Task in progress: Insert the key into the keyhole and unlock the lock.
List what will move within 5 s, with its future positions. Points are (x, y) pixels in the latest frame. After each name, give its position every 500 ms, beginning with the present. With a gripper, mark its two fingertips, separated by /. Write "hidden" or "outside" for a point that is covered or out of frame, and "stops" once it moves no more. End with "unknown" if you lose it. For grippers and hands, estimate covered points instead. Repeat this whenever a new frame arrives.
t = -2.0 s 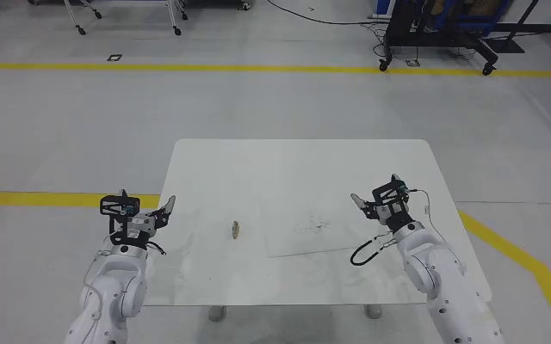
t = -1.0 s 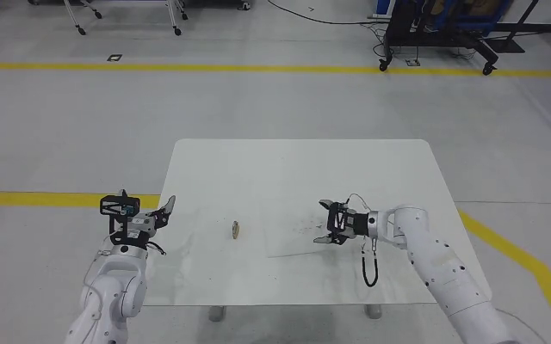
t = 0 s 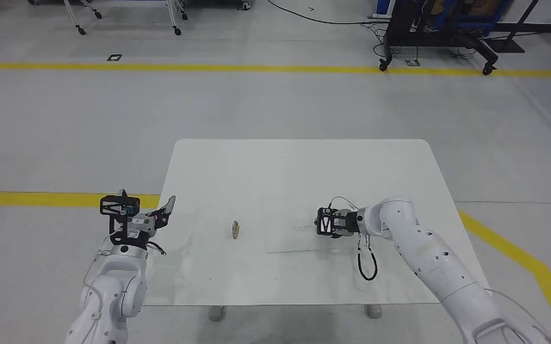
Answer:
small silver key: (317, 224) (321, 217) (314, 218) (304, 219) (299, 214) (294, 212) (283, 212) (278, 211) (278, 209) stops
robot's left gripper: (125, 191)/(180, 197) (125, 191)/(180, 197) (125, 191)/(180, 197) (125, 191)/(181, 198) (235, 194)/(252, 219) (248, 187)/(251, 197) (270, 203)/(275, 213) (278, 208)/(280, 212) (279, 209)/(280, 211) (280, 210)/(280, 210) (276, 206)/(276, 206)
robot's right gripper: (316, 225)/(316, 225) (318, 218)/(319, 218) (312, 218)/(312, 217) (302, 218)/(302, 218) (296, 213)/(296, 213) (299, 208)/(299, 208) (282, 208)/(282, 208) (279, 206)/(279, 206) (279, 205)/(278, 204) (278, 204)/(278, 204) (285, 214)/(280, 200)

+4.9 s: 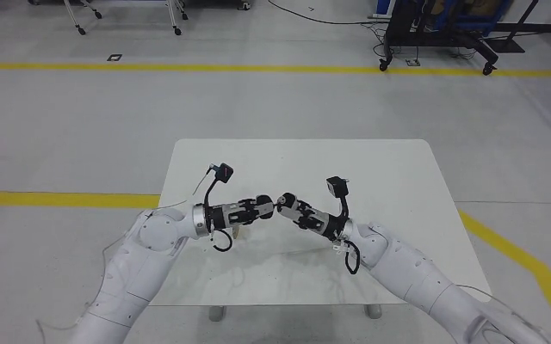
small silver key: (279, 202) (285, 223) (287, 230) (288, 231) (290, 228) (299, 218) (325, 200) stops
robot's left gripper: (276, 206)/(276, 206) (282, 226)/(282, 227) (284, 233)/(284, 233) (285, 233)/(285, 234) (285, 232)/(285, 232) (264, 208)/(277, 223) (215, 215)/(252, 241) (222, 220)/(245, 233) (236, 226)/(236, 226) (241, 216)/(241, 217) (242, 211)/(243, 212)
robot's right gripper: (282, 211)/(279, 200) (295, 230)/(292, 206) (287, 235)/(288, 223) (287, 233)/(288, 230) (287, 234)/(287, 234) (300, 219)/(300, 219) (327, 201)/(327, 201) stops

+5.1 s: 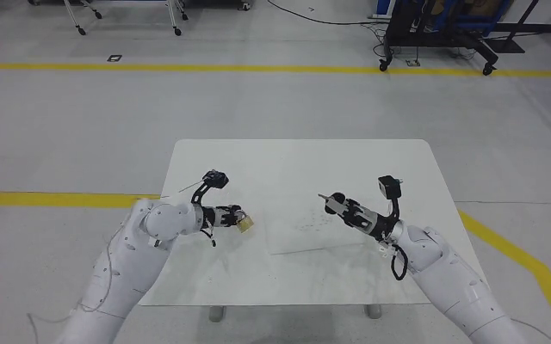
small silver key: (325, 197) (325, 197) (304, 193) (301, 194) (298, 205) (294, 184) (288, 180) (290, 186) (290, 192) (286, 195) (283, 199)
brass padlock: (244, 222) (263, 203) (270, 199) (269, 197) (272, 191) (275, 199) (275, 200) (270, 198) (268, 196) stops
robot's left gripper: (245, 215)/(246, 215) (266, 200)/(266, 199) (274, 197)/(274, 196) (273, 195)/(273, 194) (274, 188)/(274, 187) (276, 195)/(276, 194) (277, 196)/(277, 196) (273, 190)/(273, 190) stops
robot's right gripper: (326, 200)/(326, 200) (326, 200)/(326, 200) (305, 196)/(305, 196) (301, 196)/(301, 196) (298, 206)/(298, 206) (295, 186)/(295, 186) (288, 182)/(288, 182) (292, 192)/(292, 192) (288, 199)/(287, 199) (279, 211)/(279, 211) (279, 203)/(279, 203)

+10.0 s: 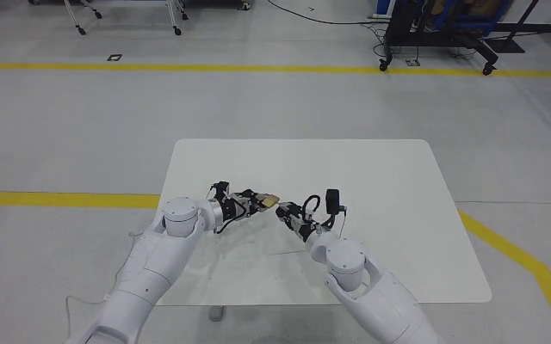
robot's left gripper: (270, 196)/(270, 196) (270, 196)/(270, 196) (270, 196)/(270, 196) (271, 198)/(271, 198) (271, 198)/(271, 197) (273, 196)/(273, 196) (274, 197)/(274, 196) (277, 203)/(277, 203) (277, 201)/(277, 201) (274, 184)/(274, 184) (274, 186)/(274, 186)
robot's right gripper: (280, 203)/(280, 203) (275, 208)/(275, 209) (270, 213)/(270, 214) (272, 210)/(272, 210) (271, 201)/(275, 216) (270, 196)/(276, 225) (281, 206)/(275, 232) (275, 208)/(275, 208) (273, 201)/(273, 201) (280, 193)/(276, 217) (275, 200)/(262, 227)

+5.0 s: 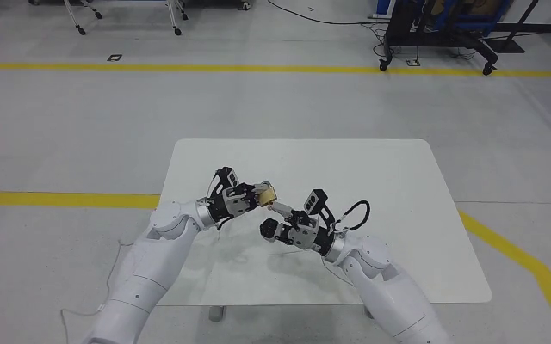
small silver key: (269, 206) (263, 211) (256, 215) (251, 216) (253, 213) (260, 210) (268, 203) (276, 196) stops
brass padlock: (266, 194) (262, 198) (259, 202) (256, 203) (258, 200) (265, 197) (271, 190) (277, 183) stops
robot's left gripper: (274, 186)/(274, 186) (274, 187)/(274, 186) (278, 192)/(277, 191) (268, 186)/(267, 186) (267, 184)/(267, 184) (275, 181)/(275, 181) (275, 175)/(274, 174) (285, 164)/(285, 164) stops
robot's right gripper: (275, 200)/(262, 227) (271, 206)/(269, 209) (273, 205)/(273, 205) (277, 203)/(274, 208) (298, 183)/(274, 226) (302, 181)/(284, 214) (300, 189)/(285, 216) (283, 199)/(279, 206) (279, 190)/(275, 198) (278, 190)/(277, 193) (278, 196)/(275, 200)

